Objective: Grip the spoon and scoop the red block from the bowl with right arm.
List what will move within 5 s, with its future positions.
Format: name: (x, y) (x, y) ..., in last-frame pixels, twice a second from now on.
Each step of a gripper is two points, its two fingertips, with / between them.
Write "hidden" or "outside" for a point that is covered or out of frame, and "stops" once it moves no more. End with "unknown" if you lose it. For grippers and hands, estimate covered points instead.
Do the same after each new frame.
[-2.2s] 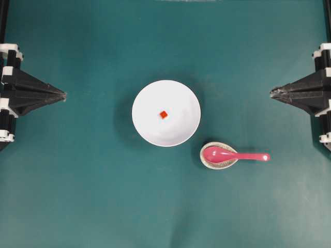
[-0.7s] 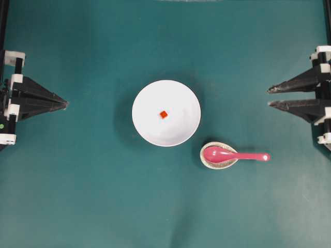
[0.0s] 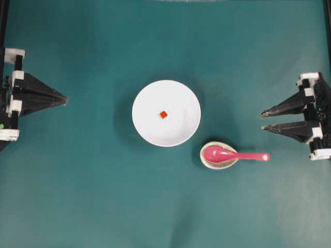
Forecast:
right gripper: (260, 115)/(262, 128) (247, 134)/(247, 145) (248, 142)/(249, 154) (250, 146)/(252, 157) (244, 149)/(244, 161) (248, 148)/(248, 159) (251, 152)/(249, 165) (250, 152)/(249, 165) (249, 151)/(249, 163) stops

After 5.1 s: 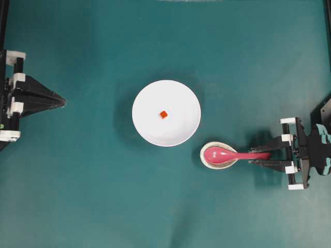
pink spoon: (235, 156) (236, 154) (237, 152) (235, 143) (232, 130) (228, 116) (219, 111) (201, 112) (192, 109) stops
right gripper: (249, 151)/(249, 162) (250, 149)/(250, 159) (251, 147)/(251, 156) (252, 137)/(251, 146) (250, 123)/(249, 133) (246, 107)/(245, 117) (238, 98)/(237, 110) (220, 97)/(219, 109) (207, 95)/(208, 106) (203, 95)/(204, 105) (199, 95)/(201, 105)

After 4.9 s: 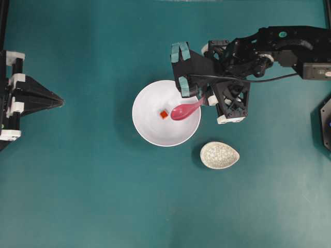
pink spoon: (191, 107) (187, 108) (182, 109) (174, 108) (168, 108) (165, 108) (165, 107) (168, 107) (170, 108) (172, 109) (177, 111)
small red block: (163, 115) (161, 115) (159, 116) (151, 114) (146, 113) (145, 112) (146, 111) (147, 110) (149, 110) (152, 111) (158, 111)
right gripper: (200, 95)/(202, 104) (194, 95)/(197, 105) (189, 96)/(192, 106) (181, 96)/(184, 106) (176, 96)/(179, 106) (174, 96)/(177, 106) (174, 96)/(177, 106) (178, 97)/(180, 107) (182, 98)/(183, 108) (186, 100)/(186, 110) (191, 102)/(191, 112)

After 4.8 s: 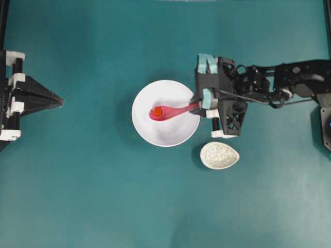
pink spoon: (177, 111) (178, 112) (178, 111) (177, 110) (178, 108) (183, 99) (185, 92) (184, 89) (184, 88) stops
small red block: (158, 111) (159, 112) (158, 111) (156, 110) (156, 108) (160, 99) (160, 92) (159, 89) (158, 88) stops
right gripper: (190, 101)/(190, 112) (192, 104)/(192, 114) (192, 103)/(192, 113) (192, 101)/(192, 111) (193, 100)/(193, 110) (199, 90)/(199, 101) (200, 83)/(200, 94) (200, 81)/(199, 92) (199, 79)/(199, 90) stops

